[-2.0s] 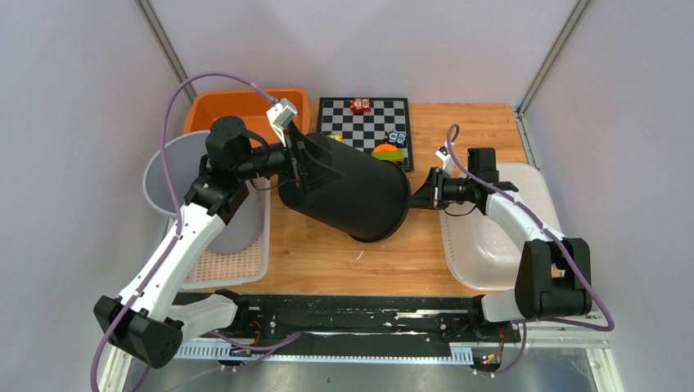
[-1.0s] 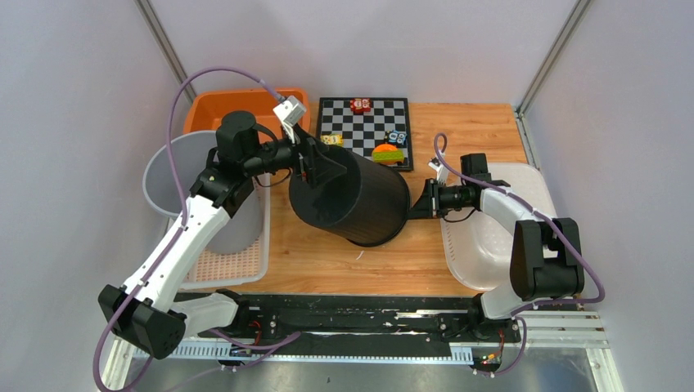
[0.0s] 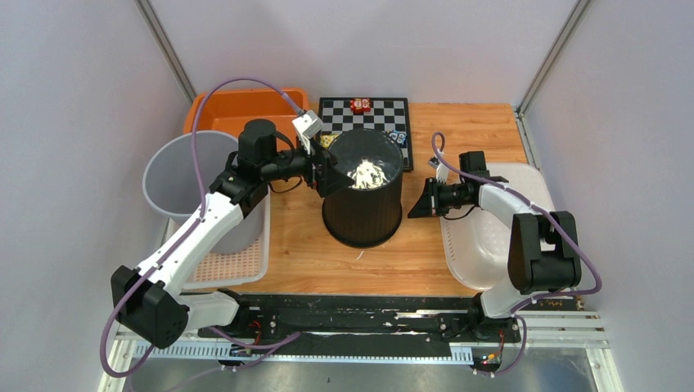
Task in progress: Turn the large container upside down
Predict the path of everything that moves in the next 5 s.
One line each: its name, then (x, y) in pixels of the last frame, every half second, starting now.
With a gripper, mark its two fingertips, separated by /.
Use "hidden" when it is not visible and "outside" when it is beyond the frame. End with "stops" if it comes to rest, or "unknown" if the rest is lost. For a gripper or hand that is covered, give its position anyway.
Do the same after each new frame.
white plastic basket: (502, 227) (502, 227) (506, 228) (510, 228) (518, 230) (528, 232) (528, 233) (528, 233) (528, 233) (528, 233) (520, 240)
robot's left gripper: (339, 160)/(354, 181) (333, 160)/(350, 181) (312, 162)/(334, 184) (308, 164)/(331, 186) (308, 164)/(330, 186) (308, 162)/(331, 184) (314, 166)/(335, 188) stops
robot's right gripper: (408, 215)/(409, 215) (420, 193)/(431, 188) (454, 187)/(482, 173) (457, 192)/(484, 176) (476, 212)/(501, 193) (490, 232)/(515, 213) (487, 227)/(514, 206) (497, 176)/(531, 170) (518, 158)/(550, 166) (528, 148)/(558, 161) (513, 164)/(538, 175)

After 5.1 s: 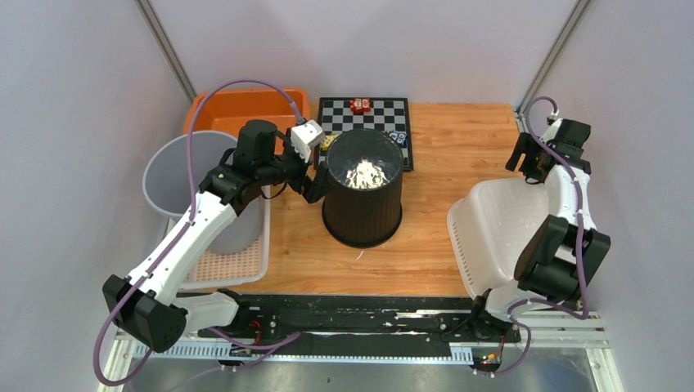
black bucket: (363, 189) (363, 189) (382, 185) (401, 180) (422, 179) (443, 175) (451, 166) (458, 157) (467, 143) (472, 122) (477, 112)
white plastic basket: (517, 243) (517, 243) (526, 245) (535, 248) stops
robot's left gripper: (314, 163)/(335, 187) (318, 173)/(338, 193) (334, 177)/(352, 196) (366, 182)/(381, 202) (391, 181)/(406, 201) (406, 175)/(425, 192) (415, 167)/(436, 181) (422, 166)/(443, 179) (435, 167)/(453, 178) (411, 162)/(428, 172) (368, 151)/(386, 173)
robot's right gripper: (508, 165)/(533, 174) (474, 165)/(503, 160) (468, 189)/(495, 178) (496, 202)/(526, 194) (500, 189)/(531, 182) (488, 174)/(520, 157) (461, 189)/(487, 163) (467, 159)/(498, 137) (474, 143)/(508, 129) (489, 122)/(524, 115) (497, 112)/(532, 107)

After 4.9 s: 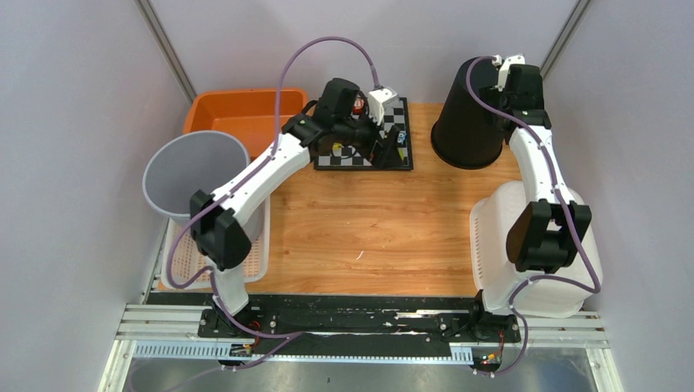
white plastic basket: (536, 248) (536, 248) (536, 248) (536, 248) (535, 248) (524, 245) (487, 237) (475, 234) (476, 234) (477, 234) (489, 231)
robot's left gripper: (386, 146)/(403, 164) (331, 159)/(351, 183) (310, 179)/(328, 206) (312, 181)/(329, 208) (313, 183)/(330, 211) (315, 186)/(331, 214) (318, 186)/(332, 214) (331, 193)/(343, 221) (371, 205)/(380, 234) (403, 217)/(415, 245) (424, 216)/(440, 239)
robot's right gripper: (496, 114)/(531, 109) (500, 115)/(536, 111) (526, 176)/(568, 176) (582, 212)/(588, 212) (595, 231)/(598, 231) (589, 234)/(592, 234) (528, 206)/(532, 204) (531, 216)/(558, 197) (512, 252)/(533, 227) (505, 223)/(526, 213) (519, 201)/(538, 196)

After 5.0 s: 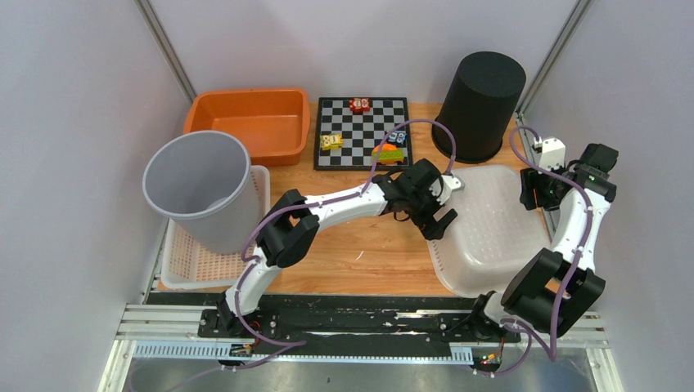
white plastic basket: (489, 231) (502, 227) (506, 227) (508, 227) (508, 227) (510, 227) (510, 227) (507, 227) stops
robot's left gripper: (427, 214)/(442, 237) (438, 202)/(455, 224) (439, 194)/(458, 216) (436, 188)/(456, 210) (435, 188)/(455, 210) (435, 187)/(455, 209) (435, 187)/(455, 208) (434, 186)/(454, 208) (433, 186)/(453, 207) (408, 131)/(432, 157) (303, 124)/(330, 155)
robot's right gripper: (521, 200)/(541, 195) (538, 198)/(560, 194) (539, 206)/(561, 202) (527, 216)/(548, 211) (550, 213)/(573, 209) (568, 218)/(591, 215) (569, 225)/(591, 221) (566, 229)/(587, 224) (568, 229)/(592, 224) (570, 189)/(610, 183) (463, 185)/(488, 163)

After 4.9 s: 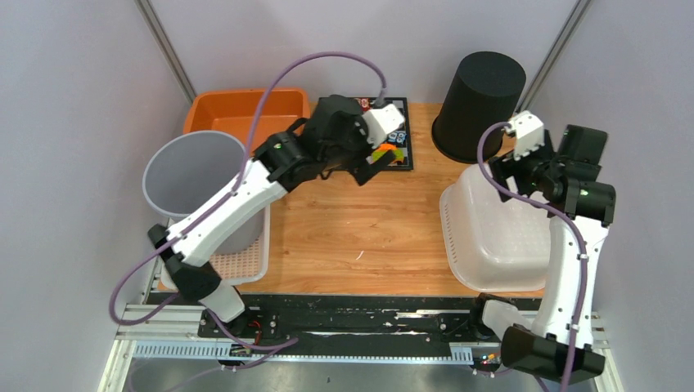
orange plastic tub: (247, 126) (247, 126) (247, 126) (247, 126) (247, 126) (247, 126) (247, 126) (247, 126) (253, 123) (264, 101) (308, 106)
robot's left gripper: (355, 131)/(378, 163) (211, 124)/(251, 147) (214, 133)/(251, 152) (284, 96)/(312, 118) (293, 133)/(318, 151) (289, 138)/(311, 155) (294, 148)/(306, 158) (295, 150)/(299, 155) (298, 147)/(302, 152) (302, 133)/(307, 138) (326, 143)/(330, 150)
robot's right gripper: (493, 181)/(524, 163) (422, 207)/(437, 179) (404, 222)/(416, 194) (407, 216)/(421, 188) (414, 208)/(432, 181) (416, 208)/(433, 182) (416, 208)/(434, 182) (416, 208)/(434, 182) (417, 207)/(435, 182) (417, 207)/(435, 182) (424, 198)/(447, 171)

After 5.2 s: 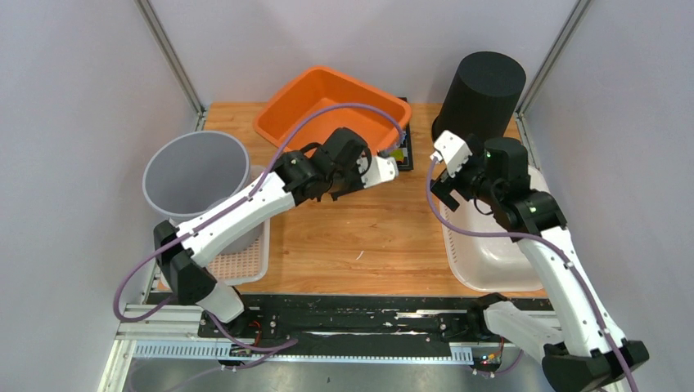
orange plastic tub: (332, 118) (365, 162) (369, 191) (374, 200) (377, 213) (383, 217) (390, 218) (379, 204) (370, 208) (370, 206) (372, 212)
robot's left gripper: (345, 175)/(348, 183) (351, 218)/(350, 227) (349, 233)/(348, 241) (354, 235)/(353, 244) (351, 238)/(349, 247) (357, 211)/(352, 243) (315, 135)/(334, 177) (255, 107)/(293, 135) (243, 110)/(283, 137) (252, 118)/(290, 147) (286, 154)/(307, 190)
robot's right gripper: (439, 187)/(463, 158) (450, 208)/(464, 168) (420, 225)/(420, 180) (402, 229)/(395, 194) (397, 217)/(396, 214) (400, 210)/(400, 205) (391, 192)/(392, 187) (381, 173)/(383, 169) (388, 149)/(391, 147) (418, 158)/(421, 157) (428, 172)/(431, 172)

